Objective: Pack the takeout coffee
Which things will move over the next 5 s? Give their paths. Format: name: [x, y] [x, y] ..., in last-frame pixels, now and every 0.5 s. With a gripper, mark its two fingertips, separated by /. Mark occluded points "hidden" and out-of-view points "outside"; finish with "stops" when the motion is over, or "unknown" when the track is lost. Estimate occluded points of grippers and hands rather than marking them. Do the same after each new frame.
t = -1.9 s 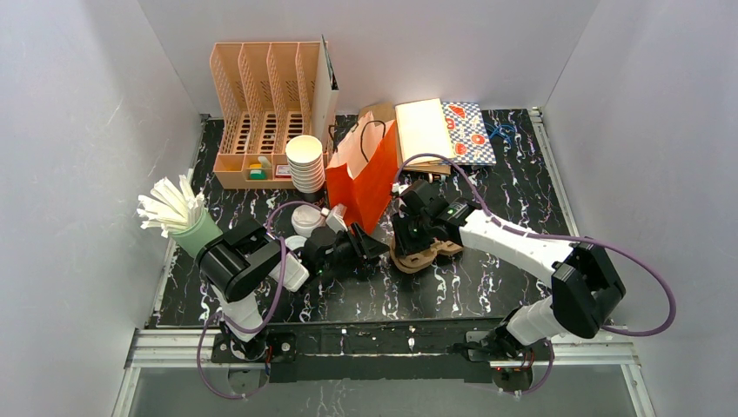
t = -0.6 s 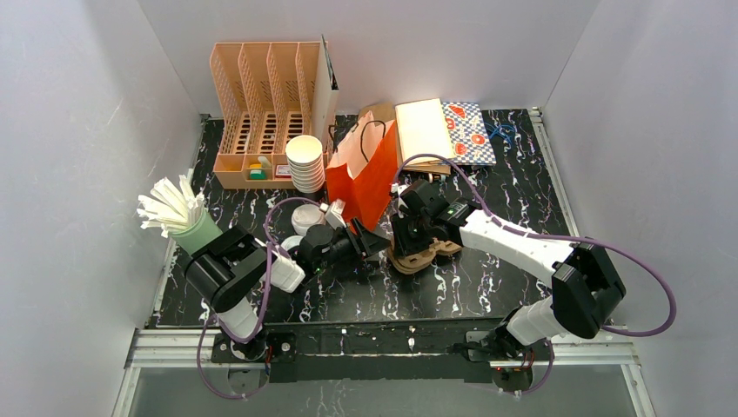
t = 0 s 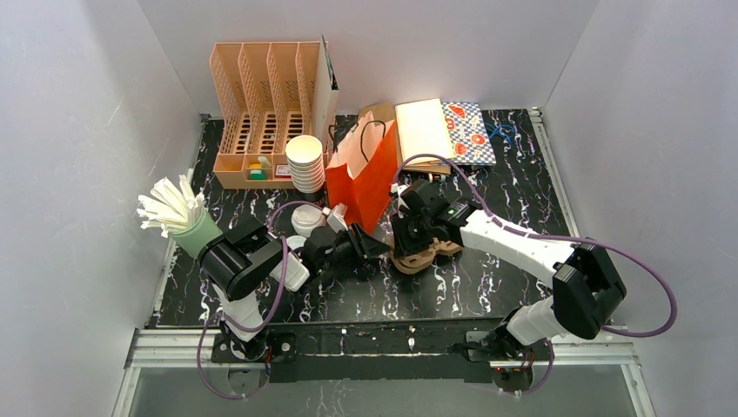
orange paper bag: [362, 175] [362, 175] [362, 175] [365, 174] [368, 172] [369, 170] [369, 171] [369, 172] [369, 173] [370, 175] [376, 169]
brown pulp cup carrier: [426, 249] [426, 247] [427, 247] [426, 247] [426, 248] [425, 247] [424, 242] [428, 233] [436, 227] [440, 227] [450, 224]
stack of brown pulp cup carriers: [427, 253] [427, 253] [428, 253] [428, 254] [427, 255] [425, 255] [422, 255] [420, 255] [419, 255] [423, 254] [457, 251]
robot's left gripper: [384, 249]/[389, 247] [385, 247]/[388, 246] [384, 248]/[391, 247] [390, 247]/[394, 246] [390, 248]/[392, 247] [385, 246]/[387, 246] [380, 244]/[382, 244] [378, 246]/[383, 247] [371, 246]/[387, 246] [371, 259]/[384, 258] [414, 253]/[419, 253]
robot's right gripper: [395, 255]/[400, 253] [397, 251]/[402, 249] [398, 250]/[403, 248] [394, 250]/[401, 247] [402, 245]/[430, 236] [414, 249]/[431, 244] [416, 243]/[430, 240] [429, 225]/[443, 222] [429, 226]/[443, 223] [432, 226]/[446, 223] [442, 222]/[457, 220]

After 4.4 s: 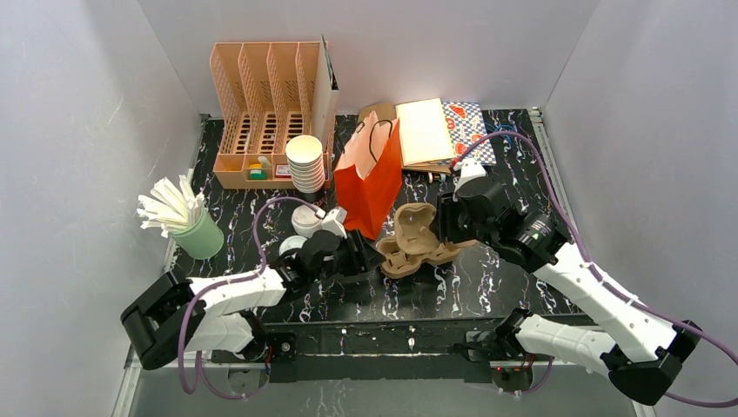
orange paper bag: [369, 176] [376, 170] [383, 166] [384, 176] stops
brown pulp cup carrier: [439, 227] [449, 224] [455, 226] [444, 240] [402, 269] [390, 280] stops
stack of brown pulp cup carriers: [419, 255] [453, 252] [474, 249] [480, 248] [484, 245] [482, 245] [480, 247] [479, 245] [477, 239] [483, 217] [488, 208]
robot's left gripper: [370, 258]/[383, 258] [404, 255]/[409, 255] [431, 243]/[448, 242] [384, 250]/[405, 250] [297, 245]/[328, 245] [306, 260]/[338, 263] [322, 276]/[355, 281] [325, 287]/[355, 291] stops
robot's right gripper: [432, 225]/[446, 223] [441, 223]/[455, 220] [450, 225]/[465, 223] [436, 242]/[450, 240] [389, 270]/[401, 266] [410, 245]/[443, 244] [469, 223]/[497, 233] [467, 229]/[491, 237] [471, 227]/[487, 233] [486, 198]/[499, 204] [474, 180]/[498, 191]

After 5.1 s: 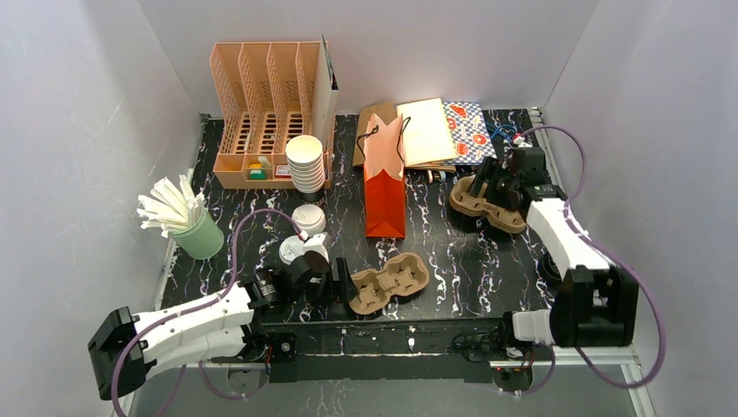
brown pulp cup carrier: [389, 283] [389, 282] [393, 274] [393, 263] [393, 263] [393, 263] [393, 263] [393, 263] [393, 263] [391, 263] [398, 259]
robot's left gripper: [332, 290]/[356, 292] [345, 284]/[351, 285] [352, 260]/[356, 261] [343, 238]/[361, 241] [302, 219]/[336, 218] [282, 176]/[312, 168] [283, 171]/[310, 163] [299, 168]/[334, 169] [297, 167]/[333, 169] [301, 167]/[337, 171] [332, 150]/[362, 155]
robot's right gripper: [469, 190]/[492, 199] [453, 221]/[473, 229] [446, 232]/[463, 240] [442, 239]/[459, 248] [448, 231]/[470, 244] [453, 216]/[475, 226] [454, 203]/[474, 210] [400, 272]/[429, 271] [386, 265]/[413, 264] [380, 263]/[401, 261] [387, 256]/[402, 255]

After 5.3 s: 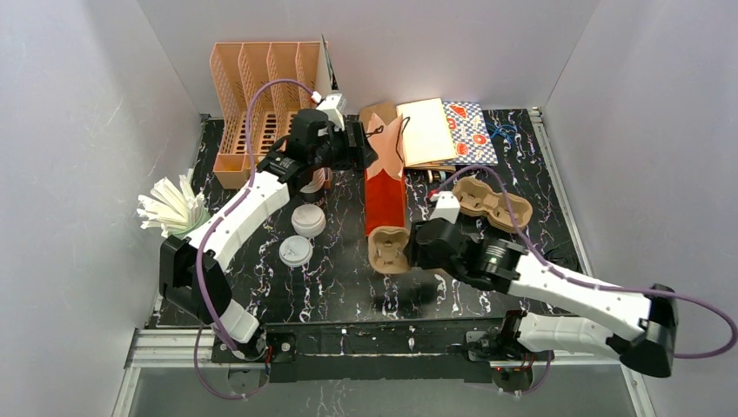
orange paper bag: [385, 175] [389, 188] [372, 196] [361, 215] [369, 233] [370, 238] [367, 234] stops
brown pulp cup carrier: [413, 250] [438, 209] [383, 189] [369, 183] [341, 188] [369, 174] [375, 178] [374, 182] [373, 180] [370, 176] [363, 172]
robot's left gripper: [352, 154]/[375, 157] [372, 152]/[373, 152] [351, 156]/[352, 156] [349, 178]/[351, 179] [356, 188]/[357, 189] [352, 191]/[353, 192] [351, 188]/[352, 189] stops
robot's right gripper: [405, 249]/[420, 248] [428, 209]/[443, 205] [385, 185]/[396, 173] [361, 184]/[370, 171] [337, 189]/[345, 176] [372, 172]/[376, 168] [377, 176]/[378, 175] [377, 181]/[378, 180] [375, 176]/[375, 174] [369, 178]/[368, 177] [362, 170]/[361, 170]

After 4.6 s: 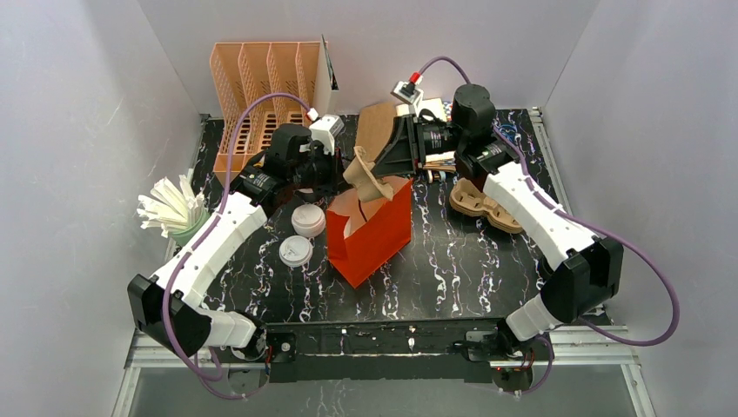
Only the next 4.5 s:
orange paper bag: [369, 232] [370, 232] [370, 231] [373, 230] [377, 228] [383, 225] stops
brown pulp cup carrier: [369, 175] [361, 171] [371, 180] [381, 182] [384, 188] [386, 193] stops
robot's left gripper: [351, 183]/[353, 184] [351, 183]/[352, 183] [347, 182]/[348, 182] [348, 183]/[349, 184] [343, 183]/[348, 186] [339, 189]/[344, 191] [338, 189]/[340, 190] [337, 188]/[338, 189] [334, 190]/[339, 192] [335, 196]/[345, 201]
robot's right gripper: [368, 173]/[366, 171] [361, 171]/[362, 172] [371, 179]/[377, 181] [370, 191]/[380, 188] [376, 190]/[387, 186] [381, 195]/[392, 190] [383, 205]/[395, 199] [387, 197]/[399, 191] stops

